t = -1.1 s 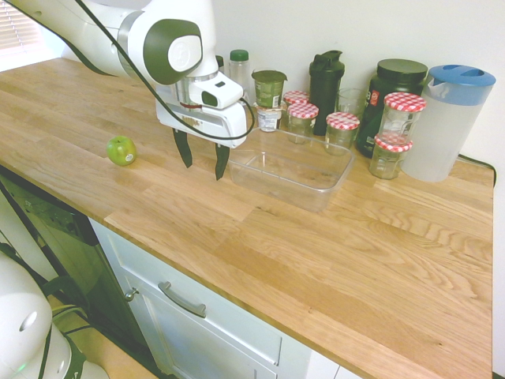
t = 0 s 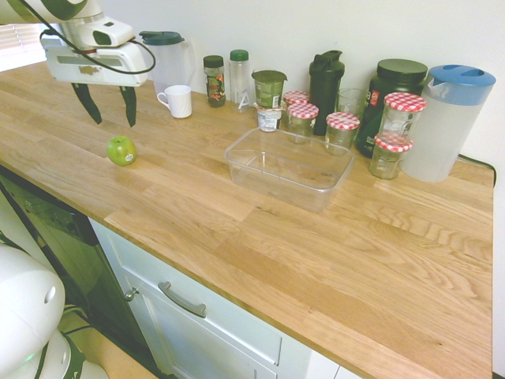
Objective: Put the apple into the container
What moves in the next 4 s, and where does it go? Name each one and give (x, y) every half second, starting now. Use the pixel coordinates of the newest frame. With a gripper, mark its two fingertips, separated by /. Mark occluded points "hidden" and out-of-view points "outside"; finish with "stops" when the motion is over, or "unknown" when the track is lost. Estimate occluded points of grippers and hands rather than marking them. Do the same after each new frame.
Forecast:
green apple: (122, 151) (122, 151) (122, 150) (122, 149) (146, 112) (233, 119) (270, 138) (286, 159) (289, 163)
robot gripper: (99, 123)/(132, 126) (94, 145)/(128, 142) (102, 154)/(134, 151) (107, 160)/(137, 157) (133, 125)/(162, 125) (217, 130)/(247, 136) (252, 150)/(282, 158) (269, 168)/(298, 178) (272, 171)/(301, 182)

